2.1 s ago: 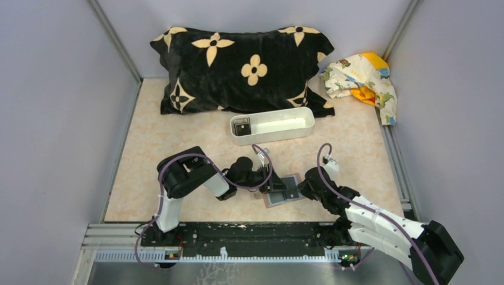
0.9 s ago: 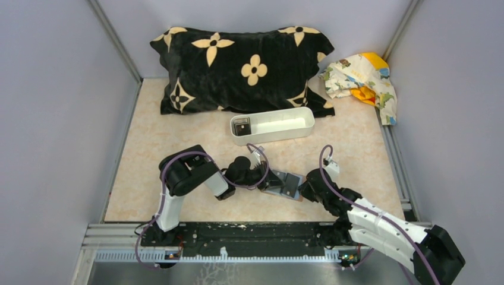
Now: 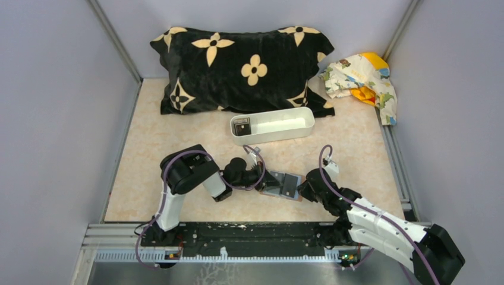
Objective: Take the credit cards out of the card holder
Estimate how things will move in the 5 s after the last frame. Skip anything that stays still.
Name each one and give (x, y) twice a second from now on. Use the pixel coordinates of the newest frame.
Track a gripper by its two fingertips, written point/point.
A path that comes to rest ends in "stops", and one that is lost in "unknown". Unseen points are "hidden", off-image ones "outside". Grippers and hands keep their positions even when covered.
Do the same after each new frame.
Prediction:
black credit card with chip: (289, 186) (288, 186) (288, 186) (288, 186) (288, 186) (288, 186) (285, 187) (280, 186) (269, 181) (268, 180) (264, 182)
robot's left gripper: (283, 184)/(283, 184) (280, 184)/(280, 184) (277, 184)/(279, 183) (281, 183)/(283, 182) (284, 184)/(286, 182) (285, 184)/(285, 184) (282, 185)/(282, 185) (276, 186)/(276, 186) (264, 179)/(264, 179) (263, 180)/(263, 180) (259, 180)/(259, 180)
robot's right gripper: (298, 188)/(298, 188) (297, 188)/(297, 188) (297, 188)/(297, 188) (297, 188)/(297, 188) (297, 188)/(297, 188) (296, 188)/(297, 188) (296, 187)/(296, 187) (296, 187)/(296, 187) (295, 187)/(295, 187) (291, 180)/(291, 180) (276, 170)/(283, 167)

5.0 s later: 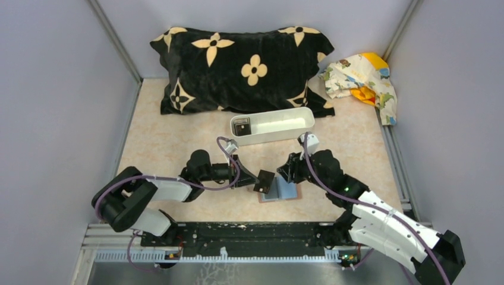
black credit card with chip: (264, 182) (265, 186) (265, 185) (265, 183) (265, 182) (262, 151) (255, 121) (249, 124) (244, 126) stops
robot's left gripper: (259, 181)/(259, 181) (260, 184)/(260, 184) (261, 184)/(261, 184) (261, 182)/(261, 182) (261, 180)/(261, 184) (248, 173)/(251, 187) (241, 177)/(246, 191) stops
robot's right gripper: (277, 169)/(284, 166) (270, 173)/(277, 168) (269, 174)/(274, 169) (271, 177)/(272, 176) (270, 177)/(270, 177) (266, 153)/(266, 153) (258, 118)/(258, 118) (246, 122)/(246, 122) (242, 127)/(242, 127) (242, 128)/(242, 128) (242, 126)/(244, 122)

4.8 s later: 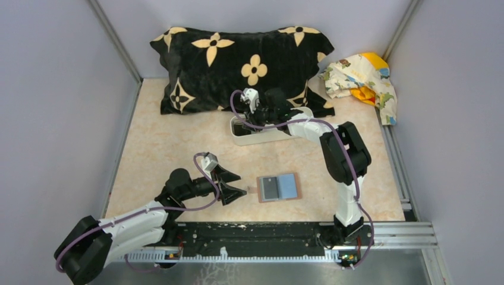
robot's left gripper: (241, 178)/(246, 192) (241, 178)/(246, 192) (241, 178)/(246, 192) (240, 177)/(246, 191) (240, 176)/(245, 190) (240, 176)/(245, 190) (239, 177)/(245, 191) (239, 177)/(245, 191) (233, 174)/(244, 186) (244, 180)/(257, 190) (254, 185)/(266, 194)
robot's right gripper: (242, 127)/(244, 124) (244, 120)/(246, 117) (247, 117)/(248, 117) (238, 127)/(238, 126) (238, 127)/(238, 127) (236, 120)/(237, 120) (237, 123)/(237, 123) (237, 123)/(237, 123) (250, 104)/(258, 99) (292, 153)/(300, 153) (292, 181)/(299, 181)

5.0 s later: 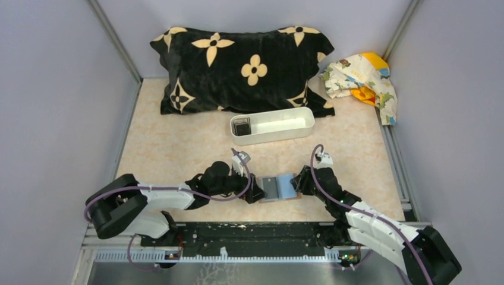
brown card holder with blue sleeves: (280, 187) (267, 192) (267, 192) (266, 192) (266, 192) (266, 192) (262, 194) stops
plain black credit card: (270, 187) (258, 192) (258, 192) (257, 193) stops
robot's left gripper: (255, 185)/(267, 194) (254, 185)/(267, 192) (244, 181)/(256, 187) (234, 183)/(250, 186) (233, 183)/(249, 184) (236, 183)/(252, 185) (243, 187)/(253, 188) (248, 187)/(249, 188) (241, 191)/(249, 190) (245, 192)/(253, 192) (247, 192)/(254, 191)
robot's right gripper: (292, 180)/(298, 181) (281, 186)/(287, 186) (287, 179)/(294, 179) (268, 175)/(278, 174) (282, 177)/(294, 178) (272, 184)/(283, 184) (270, 189)/(277, 188) (270, 183)/(279, 182) (262, 184)/(263, 184) (265, 191)/(265, 191) (261, 193)/(261, 193)

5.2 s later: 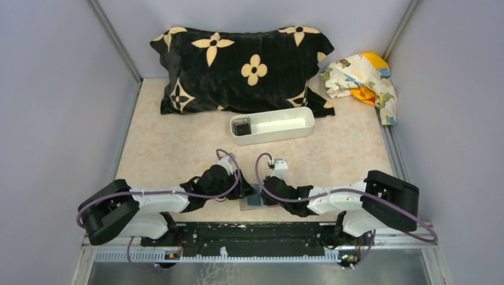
plain black credit card: (254, 194) (259, 188) (267, 194) (267, 194) (267, 194) (267, 194) (267, 194) (265, 194) (266, 194) (264, 193) (260, 192)
robot's left gripper: (249, 192)/(256, 191) (260, 186)/(267, 186) (266, 186)/(273, 186) (259, 184)/(268, 184) (253, 190)/(262, 190) (255, 190)/(264, 190) (256, 190)/(265, 190) (257, 190)/(266, 189) (262, 190)/(264, 190) (262, 189)/(262, 189) (257, 189)/(257, 189)
robot's right gripper: (261, 193)/(261, 193) (265, 196)/(265, 196) (278, 187)/(278, 187) (278, 194)/(278, 194) (270, 196)/(270, 196) stops

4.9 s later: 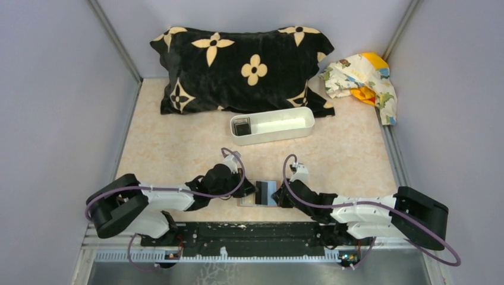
plain black credit card: (261, 193) (252, 185) (252, 184) (254, 193) (256, 197) (255, 198) (256, 197) (259, 162) (248, 124) (243, 122) (242, 125)
robot's left gripper: (258, 189)/(258, 189) (248, 181)/(248, 181) (247, 180)/(247, 180) (251, 189)/(251, 189) (253, 193)/(253, 193) (252, 194)/(252, 194) (252, 194)/(252, 194) (234, 168)/(242, 184) (225, 169)/(237, 181) stops
robot's right gripper: (273, 195)/(273, 195) (274, 195)/(274, 195) (270, 187)/(275, 186) (261, 179)/(269, 171) (261, 193)/(264, 185) (261, 195)/(262, 191) (261, 193)/(261, 193) (263, 162)/(263, 162) (248, 111)/(248, 111) (244, 120)/(244, 120) (244, 126)/(244, 126)

